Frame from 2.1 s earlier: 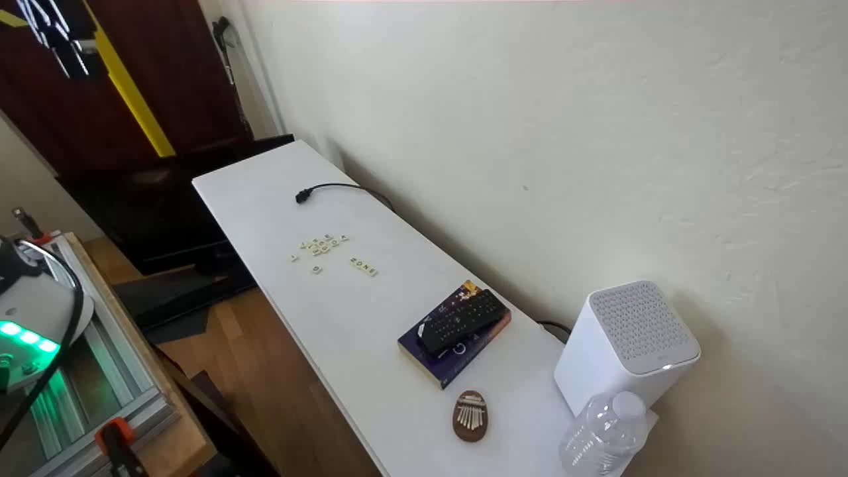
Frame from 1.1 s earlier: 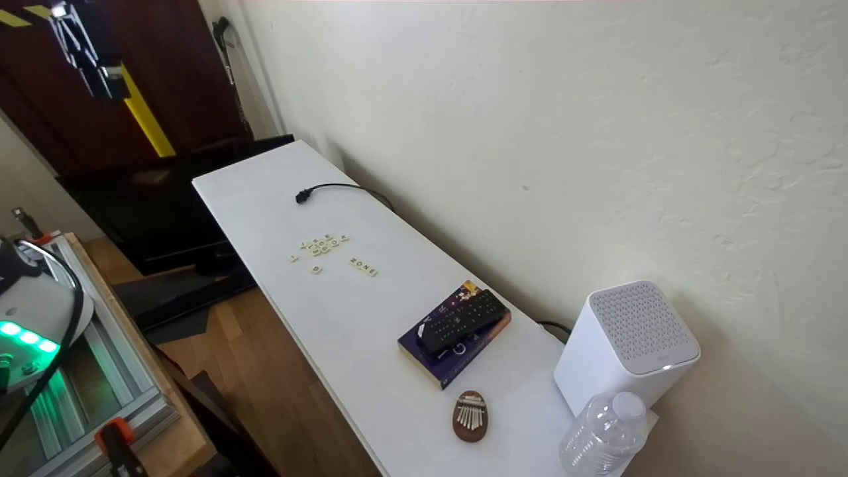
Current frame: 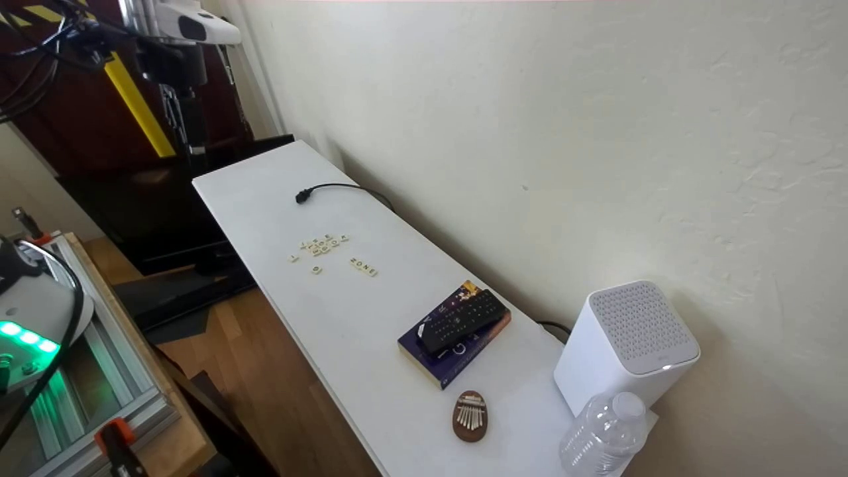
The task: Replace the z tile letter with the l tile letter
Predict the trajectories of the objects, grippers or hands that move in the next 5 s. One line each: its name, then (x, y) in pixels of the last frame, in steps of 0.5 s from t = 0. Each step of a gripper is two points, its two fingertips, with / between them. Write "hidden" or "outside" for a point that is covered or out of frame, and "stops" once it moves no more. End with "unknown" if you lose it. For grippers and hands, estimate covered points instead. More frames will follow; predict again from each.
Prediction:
gripper: (200, 166)/(188, 150) (219, 181)/(213, 163) (278, 206)/(269, 186) (295, 213)/(284, 192) (318, 223)/(305, 204) (332, 248)/(321, 232) (346, 250)/(340, 245) (348, 256)/(347, 256) (352, 260)/(352, 260) (353, 256)/(353, 256) (353, 246)/(353, 246)

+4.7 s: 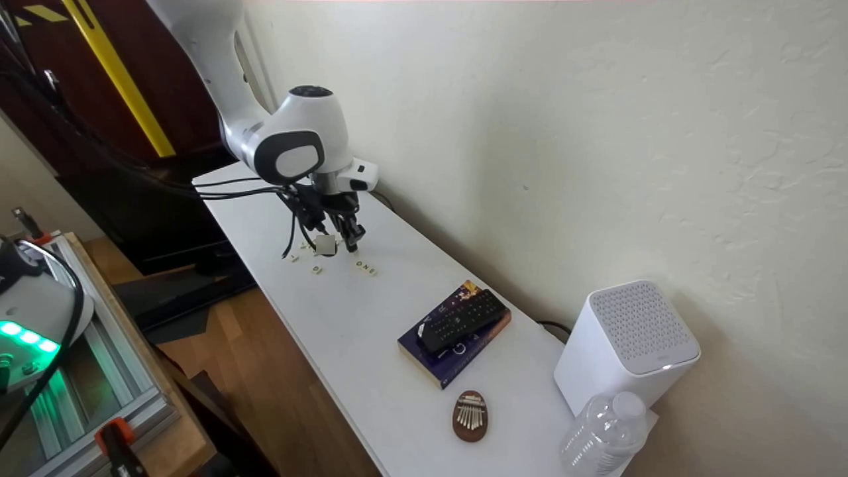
gripper: (352, 251)/(352, 250) (353, 243)/(353, 243) (352, 239)/(352, 238) (341, 238)/(341, 237) (317, 244)/(317, 244) (305, 244)/(305, 244) (303, 245)/(303, 245) (306, 245)/(305, 245) (308, 247)/(308, 247) (309, 248)/(309, 248) (308, 254)/(308, 254)

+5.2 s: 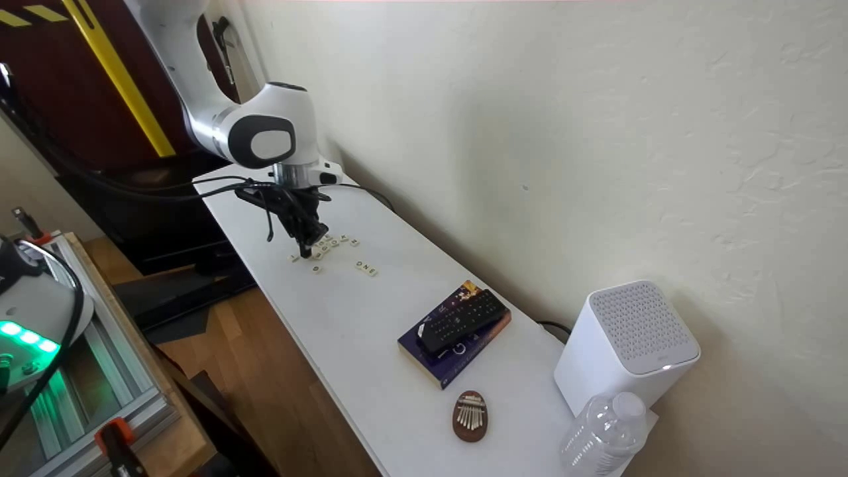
cream L letter tile: (313, 258) (314, 262) (319, 262) (328, 260) (339, 258) (347, 258) (349, 259) stops
gripper: (306, 256)/(306, 256) (307, 263)/(307, 263) (315, 261)/(315, 261) (326, 259)/(326, 259) (338, 258)/(338, 258) (346, 258)/(345, 258) (348, 258)/(348, 258) stops

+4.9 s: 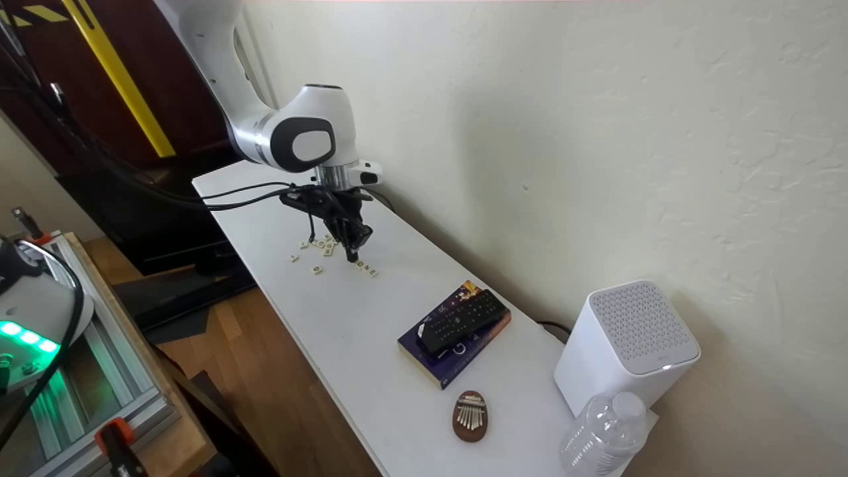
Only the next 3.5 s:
gripper: (353, 261)/(353, 261) (354, 261)/(353, 261) (355, 259)/(354, 259) (353, 252)/(352, 251) (355, 249)/(342, 243) (357, 252)/(334, 236) (351, 248)/(329, 231) (349, 246)/(328, 228)

